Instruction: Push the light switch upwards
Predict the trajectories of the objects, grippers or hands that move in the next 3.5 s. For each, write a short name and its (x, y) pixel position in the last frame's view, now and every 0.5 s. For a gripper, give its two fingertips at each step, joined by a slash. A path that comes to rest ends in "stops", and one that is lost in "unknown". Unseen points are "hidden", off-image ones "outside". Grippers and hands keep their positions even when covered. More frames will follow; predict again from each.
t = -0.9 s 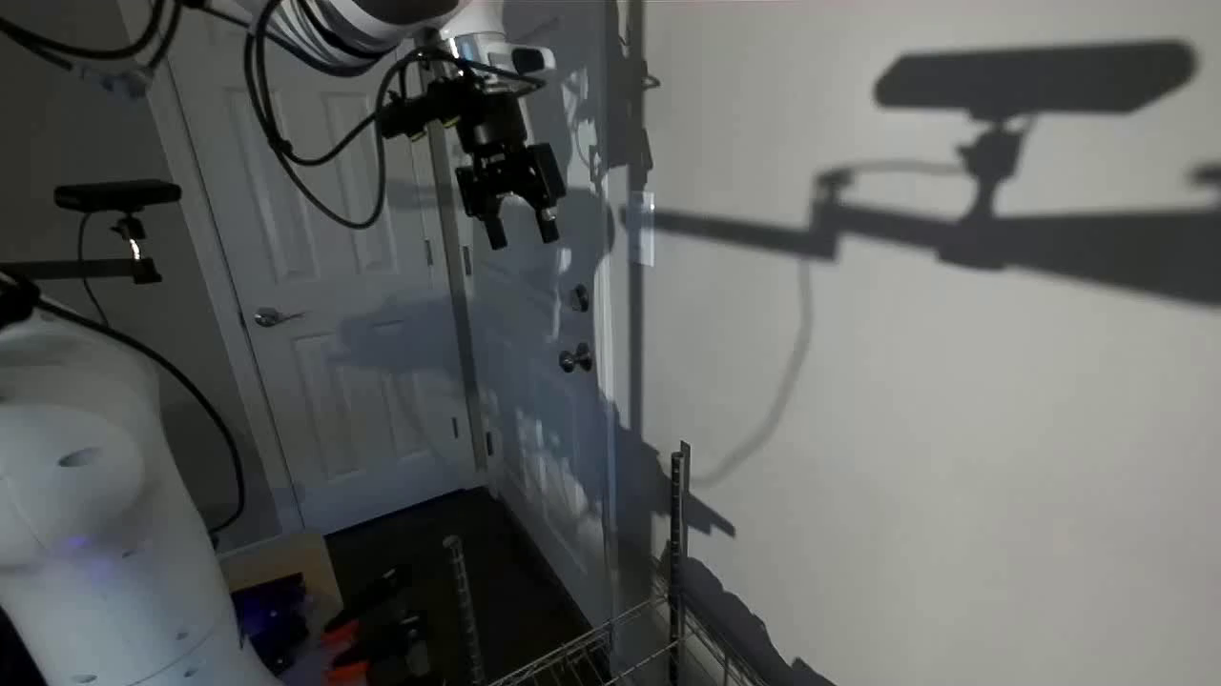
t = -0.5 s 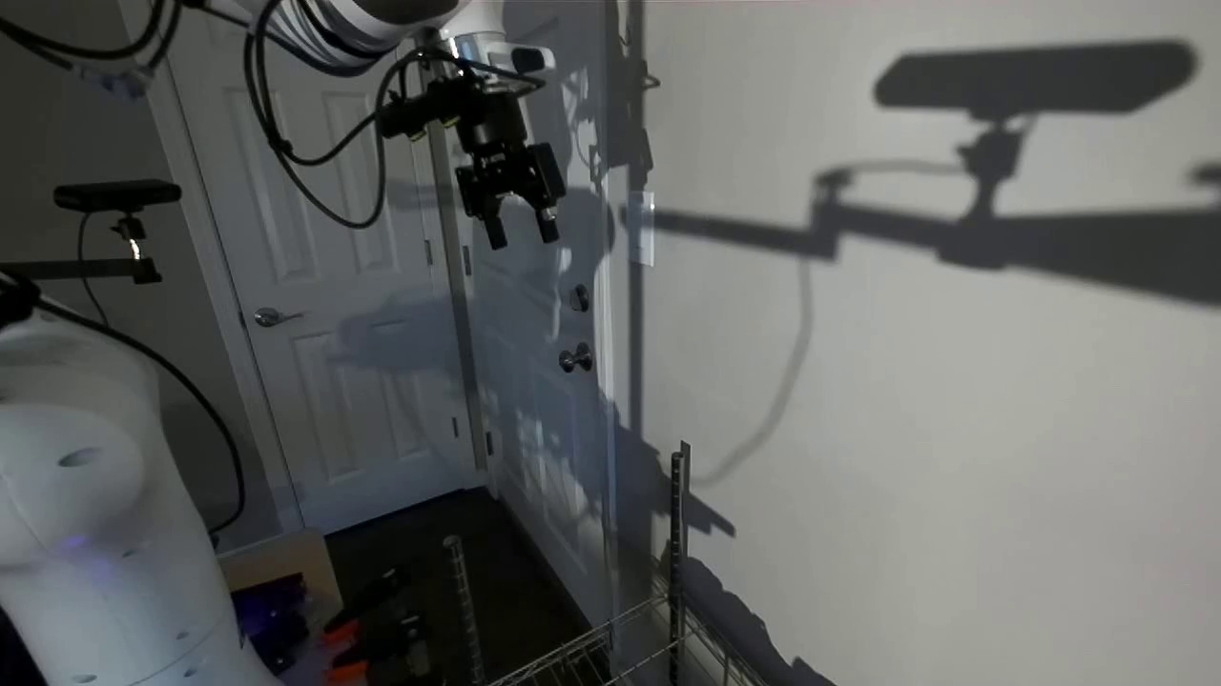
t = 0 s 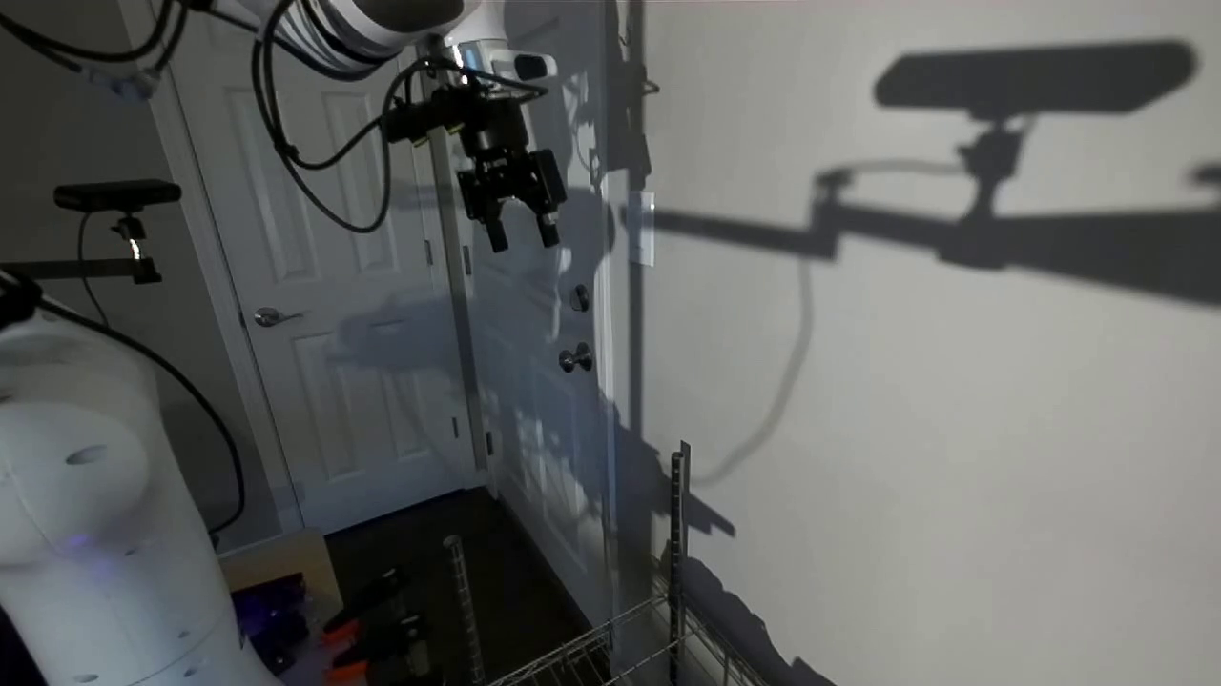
black two-finger gripper: (502, 250)/(551, 244) (536, 257)/(562, 258) (560, 249)/(579, 251) (584, 241)/(597, 242) (609, 232)/(614, 232) (626, 222)/(631, 222) (640, 214)/(644, 214) (643, 210)/(647, 210)

